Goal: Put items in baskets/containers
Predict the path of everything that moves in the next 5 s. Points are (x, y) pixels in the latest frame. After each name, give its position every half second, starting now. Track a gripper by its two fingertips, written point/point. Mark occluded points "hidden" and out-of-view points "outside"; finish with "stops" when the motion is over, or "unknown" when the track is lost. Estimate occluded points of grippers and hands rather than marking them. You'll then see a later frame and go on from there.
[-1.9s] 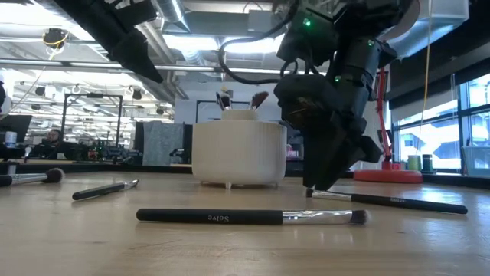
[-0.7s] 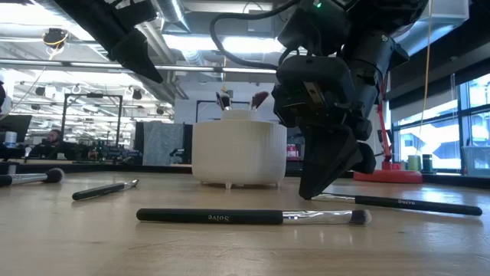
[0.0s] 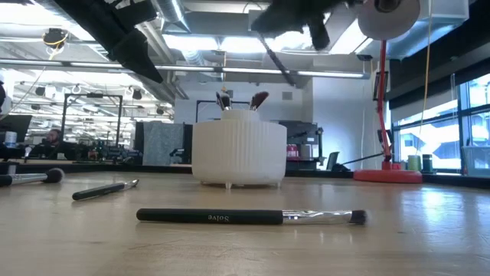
slim black makeup brush: (274, 57) (228, 77) (230, 106) (233, 121) stops
large round-headed makeup brush: (15, 179) (15, 179) (15, 179) (15, 179) (15, 179) (15, 179) (21, 182) (124, 117) (221, 52) (245, 63) (246, 90)
robot's left gripper: (161, 81)/(162, 82) (160, 83)/(160, 84) (158, 86)/(158, 87) (138, 115)/(140, 115) (86, 155)/(90, 154) (50, 166)/(62, 165) (44, 183)/(46, 184) (153, 108)/(153, 108) (232, 8)/(232, 8) (255, 46)/(256, 46) (247, 56)/(247, 57)
robot's right gripper: (252, 34)/(252, 34) (224, 41)/(224, 41) (223, 63)/(228, 64) (256, 50)/(263, 56) (281, 72)/(288, 77) (281, 68)/(288, 73) (281, 68)/(287, 73) (296, 71)/(301, 74) (322, 73)/(329, 74) (323, 73)/(329, 74) (325, 76)/(332, 76)

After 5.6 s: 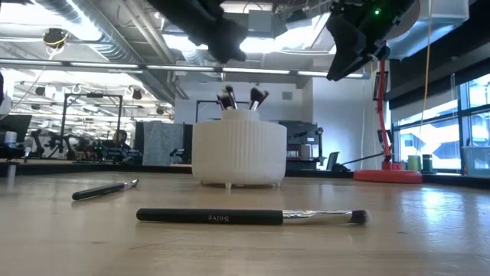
small-tipped black makeup brush: (106, 189) (106, 189) (106, 189) (106, 189) (108, 188) (113, 188) (118, 188) (122, 189) (126, 188) (140, 171) (189, 93)
robot's left gripper: (238, 53)/(245, 59) (202, 74)/(202, 72) (155, 107)/(164, 108) (130, 156)/(145, 167) (129, 161)/(145, 171) (119, 179)/(130, 187) (113, 148)/(110, 152) (110, 176)/(97, 180) (106, 187)/(90, 192) (103, 181)/(102, 181) (184, 75)/(183, 76)
robot's right gripper: (328, 79)/(334, 80) (335, 87)/(340, 87) (333, 91)/(340, 93) (338, 97)/(345, 99) (336, 97)/(343, 98) (332, 95)/(339, 96) stops

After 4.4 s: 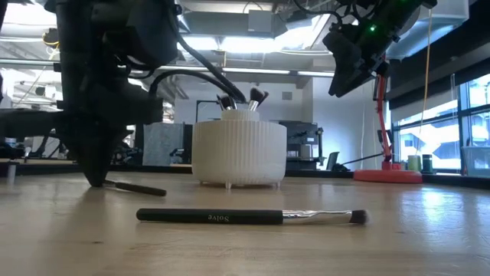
small-tipped black makeup brush: (129, 188) (183, 103) (215, 55) (214, 76) (220, 77) (227, 79) (228, 93) (232, 106) stops
robot's left gripper: (100, 188)/(99, 189) (171, 91)/(170, 92) (199, 35)/(198, 36) (196, 47)/(196, 47) (208, 54)/(208, 54) (211, 63)/(211, 63) (211, 71)/(210, 72) (216, 72)/(212, 75) (234, 60)/(233, 63) (211, 69)/(216, 67) (211, 93)/(216, 92)

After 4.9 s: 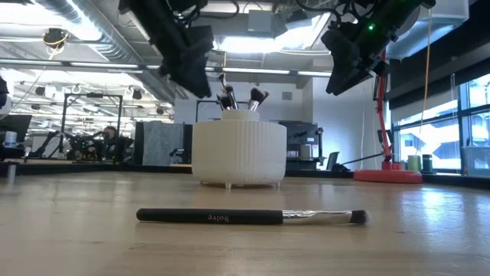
small-tipped black makeup brush: (232, 106) (228, 106) (225, 106) (221, 107) (239, 116) stops
black and silver makeup brush: hidden hidden hidden hidden hidden hidden hidden hidden hidden (17, 117) (120, 97)
robot's left gripper: (203, 98)/(209, 97) (232, 78)/(235, 69) (195, 71)/(199, 67) (179, 106)/(185, 105) (224, 76)/(230, 70) (185, 49)/(185, 36) outside outside outside (60, 106)/(58, 106) (215, 1)/(216, 1)
robot's right gripper: (327, 93)/(334, 94) (327, 92)/(334, 93) (327, 92)/(333, 93) (327, 91)/(333, 94) (326, 91)/(333, 93) (328, 93)/(334, 96) (328, 85)/(334, 89) (339, 69)/(343, 77) (332, 68)/(337, 75) (325, 68)/(330, 74) (314, 57)/(319, 63)

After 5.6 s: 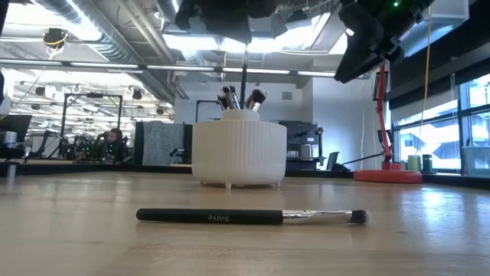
black and silver makeup brush: (244, 72) (243, 97) (242, 122) hidden hidden hidden hidden (242, 122) stops
black Solve blending brush: (253, 217) (253, 217) (253, 217) (253, 217) (253, 217) (256, 190) (263, 145) (268, 101) (266, 58) (265, 15) (259, 32)
robot's left gripper: (248, 42)/(249, 41) (250, 55)/(257, 55) (290, 51)/(297, 44) (346, 131)/(356, 124) (355, 168)/(362, 167) (352, 197)/(357, 203) (351, 231)/(351, 233) (321, 83)/(322, 82) (285, 3)/(285, 2) outside outside
robot's right gripper: (336, 80)/(342, 82) (332, 77)/(338, 79) (330, 80)/(335, 81) (337, 74)/(343, 76) (344, 79)/(350, 81) (343, 79)/(349, 81) (345, 81)/(351, 83) (336, 94)/(339, 98) (327, 51)/(322, 67) outside/(282, 15) outside/(261, 0)

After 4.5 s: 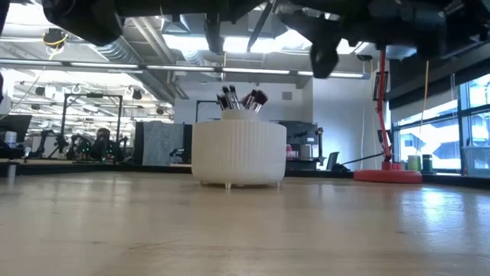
black Solve blending brush: (265, 15) (259, 32) (253, 50) (245, 63) (243, 110) (243, 123) stops
robot's left gripper: outside outside (265, 12)/(268, 9) outside (214, 12)/(227, 4) (218, 13)/(229, 9) (244, 31)/(253, 25) (249, 7)/(259, 1) (249, 8)/(259, 1) (260, 3)/outside (312, 42)/(312, 43)
robot's right gripper: outside/(282, 15) outside/(261, 0) (255, 50)/(255, 52) (240, 32)/(241, 33) (240, 69)/(246, 75) (306, 81)/(308, 88) outside outside outside outside outside

